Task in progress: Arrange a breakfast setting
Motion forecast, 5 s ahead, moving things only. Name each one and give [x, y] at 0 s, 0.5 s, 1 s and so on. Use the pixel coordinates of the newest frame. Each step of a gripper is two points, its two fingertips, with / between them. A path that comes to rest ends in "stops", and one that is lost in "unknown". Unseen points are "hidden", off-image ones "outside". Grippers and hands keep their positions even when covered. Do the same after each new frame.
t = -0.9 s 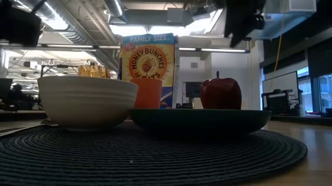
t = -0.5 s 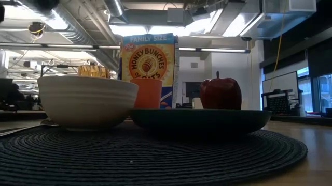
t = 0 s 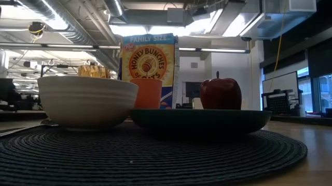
robot's left gripper: outside outside [82, 32]/[82, 32] [76, 41]/[76, 41] [78, 45]/[78, 45] [79, 48]/[79, 48] stops
robot's right gripper: outside outside outside [267, 21]/[267, 21] [264, 33]/[264, 33] [266, 46]/[266, 46] stops

